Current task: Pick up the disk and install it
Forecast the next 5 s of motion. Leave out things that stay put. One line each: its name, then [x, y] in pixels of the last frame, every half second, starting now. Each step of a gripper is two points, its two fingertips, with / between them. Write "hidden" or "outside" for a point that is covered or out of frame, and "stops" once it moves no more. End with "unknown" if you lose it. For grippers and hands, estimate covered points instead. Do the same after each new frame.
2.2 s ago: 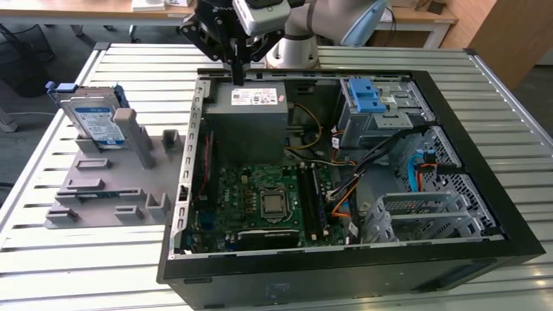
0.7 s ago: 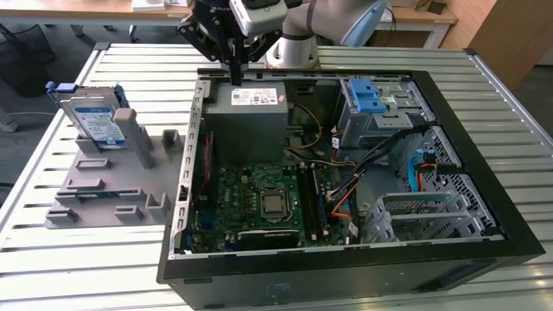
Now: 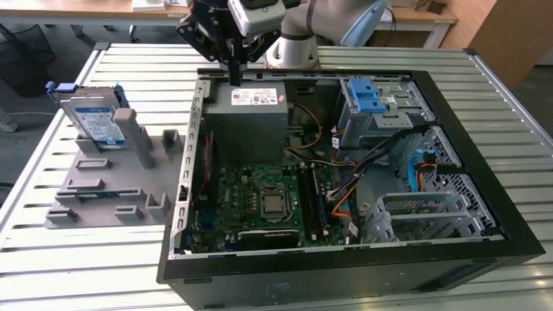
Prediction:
gripper: [236, 82]/[236, 82] [235, 82]/[235, 82] [235, 82]/[234, 82] [234, 83]/[233, 83] [233, 83]/[232, 83] [232, 83]/[232, 83] [231, 83]/[231, 83] [230, 83]/[229, 83] [228, 83]/[228, 83] [225, 83]/[225, 83] [222, 83]/[222, 83]

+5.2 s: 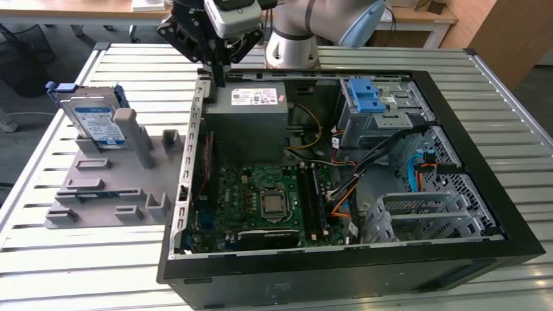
gripper: [221, 83]/[221, 83] [220, 83]/[219, 83] [218, 83]/[218, 83] [217, 83]/[217, 83] [215, 84]/[215, 84] [212, 84]/[212, 84] [211, 84]/[211, 84] [209, 84]/[209, 84] [208, 85]/[207, 85] stops

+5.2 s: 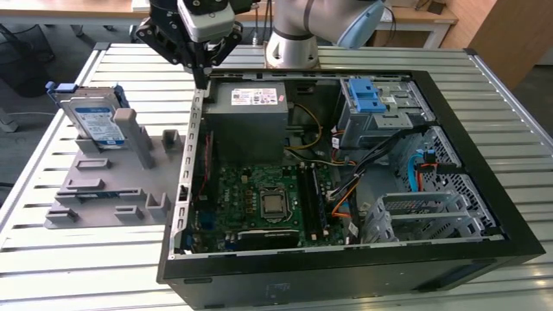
gripper: [204, 85]/[203, 85] [202, 86]/[202, 86] [201, 86]/[200, 86] [199, 86]/[199, 86] [197, 86]/[197, 86] [196, 87]/[195, 87] [194, 87]/[194, 87] [193, 87]/[193, 87] stops

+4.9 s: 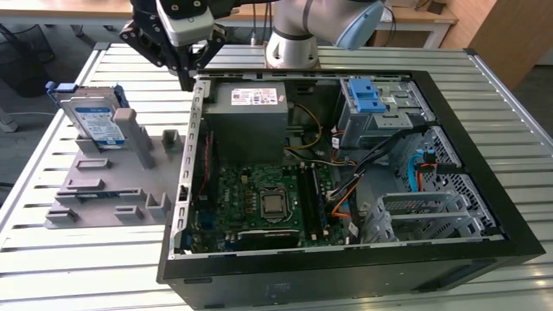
gripper: [189, 88]/[189, 88] [189, 88]/[189, 88] [188, 88]/[188, 88] [188, 88]/[187, 88] [187, 88]/[187, 88] [186, 88]/[185, 88] [184, 88]/[183, 88] [181, 88]/[181, 88] [180, 88]/[179, 88] [176, 87]/[176, 87] [173, 88]/[172, 88]

